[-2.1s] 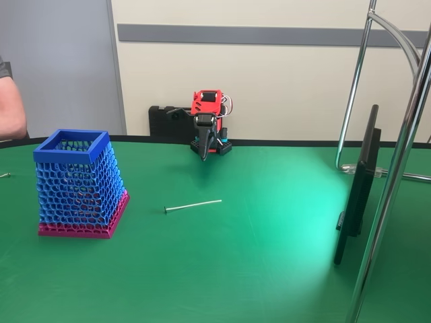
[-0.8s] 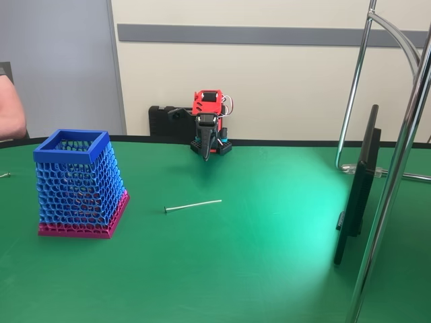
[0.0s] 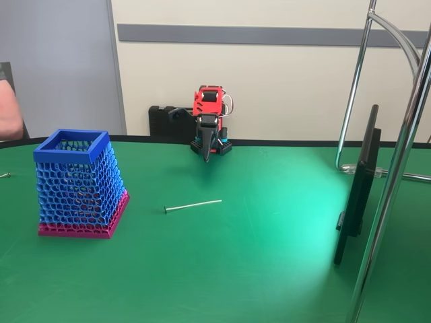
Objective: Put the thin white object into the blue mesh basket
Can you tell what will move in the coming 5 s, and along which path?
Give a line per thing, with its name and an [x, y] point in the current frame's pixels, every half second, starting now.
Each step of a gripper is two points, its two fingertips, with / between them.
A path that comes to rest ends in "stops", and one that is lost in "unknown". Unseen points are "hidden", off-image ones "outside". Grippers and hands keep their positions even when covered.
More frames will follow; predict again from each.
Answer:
gripper: [206, 163]/[206, 163] [201, 163]/[201, 163] [190, 161]/[190, 161] [179, 174]/[179, 174] [174, 185]/[174, 186] [169, 193]/[170, 194] [169, 197]/[172, 199] [170, 208]/[174, 211] [169, 210]/[172, 213] [168, 210]/[170, 212] [164, 209]/[165, 209]

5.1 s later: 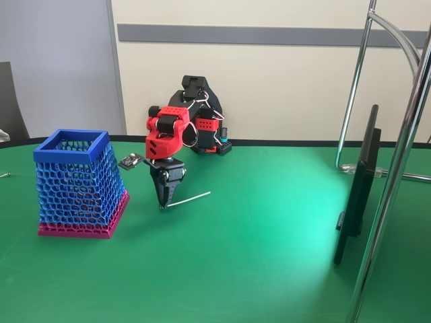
thin white wick with metal base: [185, 201] [147, 147] [87, 95] [62, 113] [70, 124] [84, 123] [97, 123] [101, 127] [100, 133] [100, 132] [96, 143]
gripper: [163, 209]/[164, 209] [124, 136]/[125, 135] [75, 54]/[75, 54] [48, 74]/[48, 74] [69, 110]/[70, 110] [92, 99]/[94, 99] [106, 91]/[108, 92] [89, 106]/[91, 106] [112, 111]/[114, 111] [116, 108]/[122, 110] [138, 113]/[148, 115]

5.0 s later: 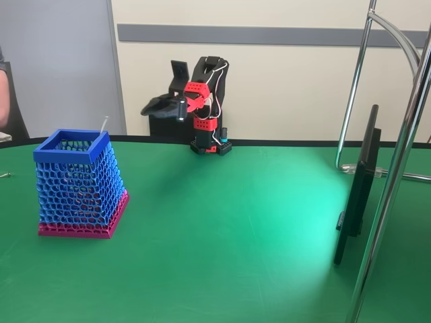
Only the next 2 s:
gripper: [141, 114]/[152, 115] [175, 131]/[186, 127] [195, 140]/[197, 134] [202, 154]/[202, 154] [205, 161]/[205, 161]

